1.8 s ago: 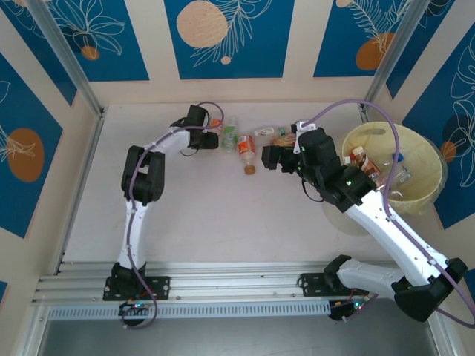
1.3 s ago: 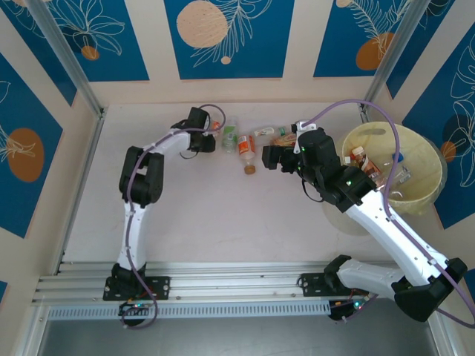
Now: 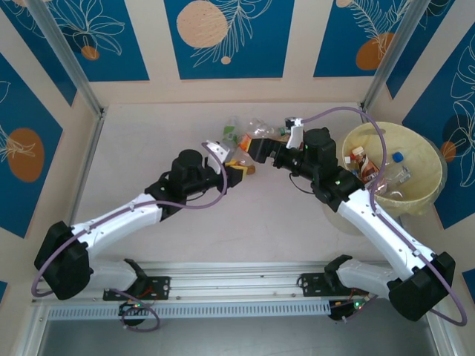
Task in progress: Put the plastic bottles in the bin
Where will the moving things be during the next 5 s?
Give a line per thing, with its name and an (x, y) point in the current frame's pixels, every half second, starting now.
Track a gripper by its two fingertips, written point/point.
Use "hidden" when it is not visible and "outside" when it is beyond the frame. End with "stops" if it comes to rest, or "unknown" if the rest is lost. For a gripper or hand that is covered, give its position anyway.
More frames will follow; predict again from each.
orange-capped soda bottle: (248, 142) (257, 147) (301, 135) (373, 166) (371, 167) (369, 168) hidden hidden (369, 168) stops
robot's left gripper: (241, 165)/(245, 169) (248, 170)/(251, 174) (245, 163)/(261, 180) (243, 162)/(261, 178) (242, 161)/(260, 177) (236, 160)/(257, 172) (223, 164)/(247, 167) (206, 169)/(230, 165) (199, 175)/(222, 169) (193, 177)/(217, 171) (191, 178)/(214, 171)
robot's right gripper: (249, 143)/(269, 145) (251, 143)/(267, 145) (291, 130)/(306, 129) (380, 134)/(401, 139) (350, 150)/(385, 153) (342, 141)/(377, 147) (304, 137)/(331, 136) (251, 145)/(278, 140) (268, 134)/(293, 143) (279, 136)/(298, 152) (283, 138)/(298, 152)

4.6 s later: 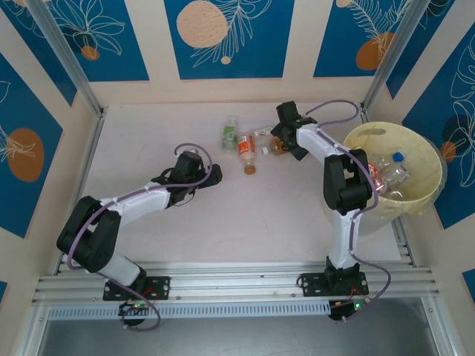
orange-capped soda bottle: (369, 168) (368, 169) (368, 169) (367, 170) (367, 170) (367, 170) (366, 169) (364, 167) (362, 168) (360, 166) (358, 165)
bottle with red and gold label: (286, 143) (280, 146) (274, 149) (267, 152) (274, 141) (353, 134) (393, 145) (381, 170) (380, 171) stops
robot's left gripper: (193, 178)/(216, 171) (191, 178)/(214, 171) (191, 178)/(214, 170) (195, 177)/(217, 169) (200, 176)/(221, 168) (205, 174)/(225, 167) (211, 174)/(230, 167) (212, 174)/(231, 166) (211, 175)/(231, 167) (211, 176)/(231, 168) (211, 172)/(231, 164)
robot's right gripper: (281, 134)/(299, 151) (284, 141)/(297, 153) (275, 153)/(289, 160) (262, 151)/(277, 152) (266, 141)/(281, 139) (326, 118)/(347, 119) (393, 139)/(423, 144) (384, 134)/(425, 141) (361, 136)/(393, 148) (368, 138)/(398, 154) (358, 124)/(390, 135)

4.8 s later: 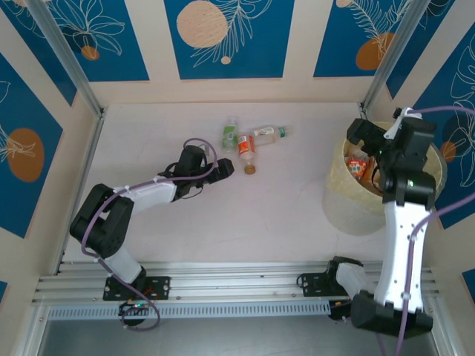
brown-capped bottle with orange label: (247, 151) (247, 151) (247, 151) (247, 151) (248, 151) (250, 151) (263, 149) (274, 146) (281, 150) (286, 151) (339, 135)
robot's left gripper: (211, 175)/(230, 167) (211, 169)/(231, 161) (223, 153)/(245, 149) (236, 168)/(258, 165) (241, 170)/(250, 170) (241, 175)/(249, 176) (253, 172)/(260, 175) (265, 168)/(270, 173) (272, 171)/(276, 176) (275, 169)/(282, 179) (266, 164)/(281, 180)
robot's right gripper: (360, 125)/(389, 139) (339, 135)/(368, 137) (307, 146)/(328, 139) (302, 146)/(325, 139) (303, 149)/(327, 143) (304, 147)/(328, 144) (289, 145)/(312, 149) (279, 141)/(300, 147) (273, 140)/(293, 147) (280, 138)/(292, 141) (388, 122)/(412, 129)

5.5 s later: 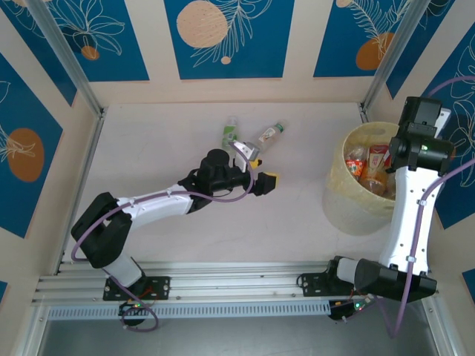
bottle with green label: (230, 136) (230, 136) (230, 136) (230, 136) (230, 136) hidden hidden (247, 145) (255, 151) (310, 138) (357, 153)
robot's left gripper: (261, 162)/(278, 176) (255, 161)/(274, 171) (228, 151)/(250, 150) (216, 156)/(239, 153) (215, 141)/(238, 141) (219, 143)/(237, 145) (221, 149)/(233, 151) (237, 155)/(248, 161) (247, 160)/(256, 170) (249, 156)/(266, 174) (243, 156)/(261, 173)
robot's right gripper: (415, 147)/(441, 154) (396, 135)/(434, 145) (354, 129)/(388, 140) (302, 139)/(324, 140) (282, 137)/(301, 141) (282, 138)/(302, 142) (280, 138)/(301, 144) (271, 133)/(291, 142) (250, 131)/(267, 139) (287, 124)/(300, 127) (395, 129)/(414, 139)

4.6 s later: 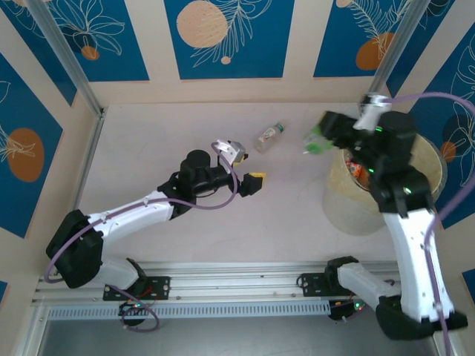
bottle with green label: (324, 135) (365, 158) (398, 176) (394, 175) (393, 172) (396, 159) hidden (398, 159) stops
robot's left gripper: (248, 156)/(265, 174) (243, 156)/(261, 172) (242, 158)/(261, 174) (241, 160)/(260, 174) (241, 160)/(261, 174) (241, 159)/(261, 171) (243, 158)/(263, 170) (227, 155)/(251, 162) (187, 168)/(211, 163) (175, 177)/(199, 169) (170, 179)/(193, 170)
robot's right gripper: (324, 114)/(340, 118) (395, 131)/(415, 141) (408, 143)/(443, 161) (382, 137)/(415, 155) (376, 140)/(406, 158) (359, 148)/(390, 166) (365, 159)/(394, 178) (324, 126)/(354, 137) (263, 119)/(289, 126) (260, 122)/(282, 132) (260, 133)/(275, 140)

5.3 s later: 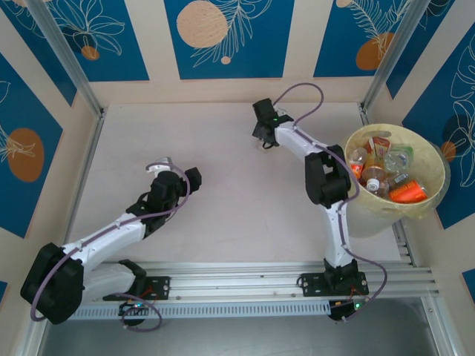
orange-capped soda bottle: (357, 165) (357, 165) (357, 165) (357, 165) (357, 165) hidden (357, 165) (357, 165) (367, 161) (371, 160) (372, 160)
bottle with red and gold label: (376, 165) (376, 165) (376, 165) (376, 165) (377, 165) (379, 163) (381, 159) (383, 157) (394, 156) (398, 155) (400, 155)
brown-capped bottle with orange label: (405, 193) (405, 193) (405, 193) (405, 193) (405, 193) hidden (407, 194) (407, 194) (418, 194) (422, 194) (423, 194)
bottle with green label: (398, 159) hidden hidden hidden hidden hidden (413, 166) (413, 166) (422, 167) (426, 167) (429, 167)
clear bottle with green neck band: (272, 133) (307, 140) (342, 147) (371, 156) (375, 174) (375, 178) (379, 179) (379, 179) (389, 181) (393, 181) (394, 180)
bin with yellow liner: (387, 179) (387, 179) (387, 179) (387, 179) (387, 179) (387, 179) (387, 179) (387, 179) (394, 179) stops
robot's left gripper: (169, 179)/(193, 171) (176, 177)/(199, 169) (177, 170)/(199, 165) (175, 170)/(198, 165) (176, 172)/(199, 167) (176, 173)/(200, 168) (167, 173)/(192, 166) (134, 169)/(161, 160) (123, 177)/(150, 171) (140, 176)/(166, 177) (136, 173)/(162, 173)
robot's right gripper: (261, 132)/(273, 137) (280, 95)/(296, 91) (366, 152)/(385, 145) (364, 163)/(387, 149) (370, 172)/(402, 150) (365, 161)/(398, 138) (280, 160)/(299, 128) (258, 164)/(280, 152) (295, 166)/(319, 164) stops

